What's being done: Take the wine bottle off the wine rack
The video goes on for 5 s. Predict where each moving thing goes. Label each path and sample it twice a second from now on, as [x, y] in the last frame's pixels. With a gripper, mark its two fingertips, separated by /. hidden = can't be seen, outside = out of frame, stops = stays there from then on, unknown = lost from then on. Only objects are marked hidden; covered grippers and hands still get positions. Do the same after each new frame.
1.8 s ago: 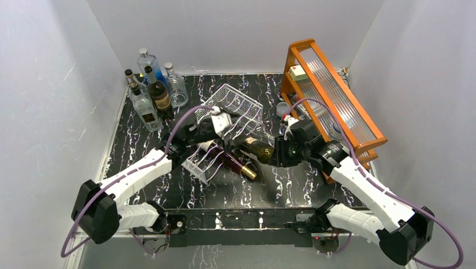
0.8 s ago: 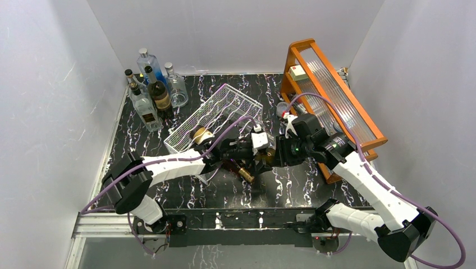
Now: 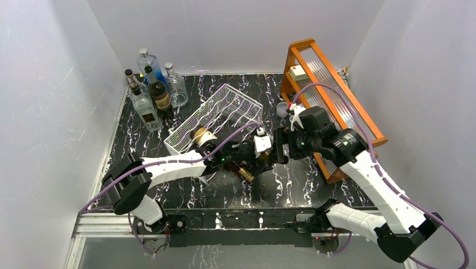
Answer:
dark green wine bottle: [263, 155] [257, 152] [253, 148] [249, 138] [211, 113] [164, 105] [141, 119] [135, 125] stops
robot's left gripper: [269, 148]/[274, 168] [260, 139]/[268, 158] [254, 130]/[266, 145] [250, 120]/[264, 133] [206, 88]/[224, 95] [151, 77]/[172, 79] [119, 103]/[138, 97] [115, 113]/[132, 104] [117, 120]/[133, 112] [120, 118]/[137, 111] [109, 119]/[131, 107]
robot's right gripper: [269, 157]/[288, 153] [286, 134]/[309, 128] [293, 135]/[317, 129] [293, 136]/[316, 130] [290, 138]/[314, 132] [284, 139]/[306, 132] [278, 140]/[299, 133] [270, 139]/[289, 132] [264, 139]/[283, 133] [259, 139]/[277, 134] [257, 142]/[276, 139]

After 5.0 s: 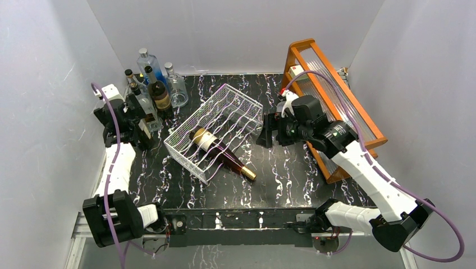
clear glass bottle: [246, 123] [246, 123] [246, 123] [246, 123] [246, 123] [246, 123] [246, 124] [253, 134] [261, 143] [265, 148] [269, 152]
robot's left gripper: [112, 119]/[134, 108] [102, 109]/[126, 96] [133, 103]/[160, 97] [177, 105]/[200, 113] [184, 106]/[205, 116] [188, 107]/[208, 118] [189, 108]/[209, 118] [190, 108]/[210, 118] [202, 112]/[220, 124] [240, 142]/[249, 162] [269, 152]/[270, 178]
robot's right gripper: [257, 141]/[276, 137] [265, 156]/[284, 152] [259, 152]/[278, 149] [260, 147]/[279, 145] [260, 141]/[278, 139] [255, 137]/[269, 134] [257, 141]/[265, 139] [267, 155]/[273, 154] [276, 161]/[283, 161] [281, 165]/[288, 165] [284, 165]/[291, 165]

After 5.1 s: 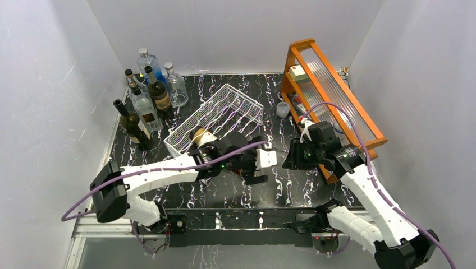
clear glass bottle: [269, 153] [274, 155] [275, 155] [268, 151] [236, 135] [199, 101] [174, 99] [170, 113] [167, 116] stops
robot's left gripper: [266, 152]/[268, 178] [282, 150]/[281, 173] [283, 154]/[283, 168] [276, 146]/[279, 161] [234, 105]/[245, 116] [185, 73]/[200, 78] [157, 74]/[172, 75] [161, 98]/[174, 98] [156, 103]/[169, 103] [159, 106]/[171, 105] [154, 108]/[168, 105]
robot's right gripper: [284, 166]/[291, 165] [285, 166]/[292, 165] [281, 165]/[297, 164] [303, 140]/[325, 136] [302, 143]/[323, 140] [295, 142]/[316, 140] [291, 141]/[311, 139] [284, 137]/[305, 136] [285, 135]/[305, 134] [281, 137]/[300, 136] [279, 139]/[297, 138]

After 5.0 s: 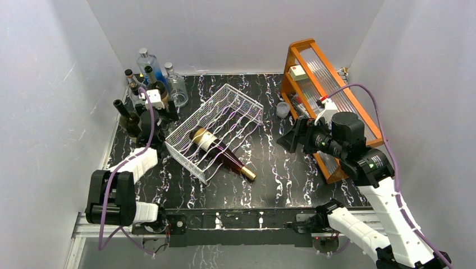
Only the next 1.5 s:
robot's left gripper: [150, 108]/[171, 105] [148, 103]/[171, 100] [141, 80]/[167, 78] [128, 65]/[161, 73]
robot's right gripper: [278, 139]/[296, 138] [277, 140]/[296, 138] [282, 122]/[303, 117] [315, 59]/[346, 59]

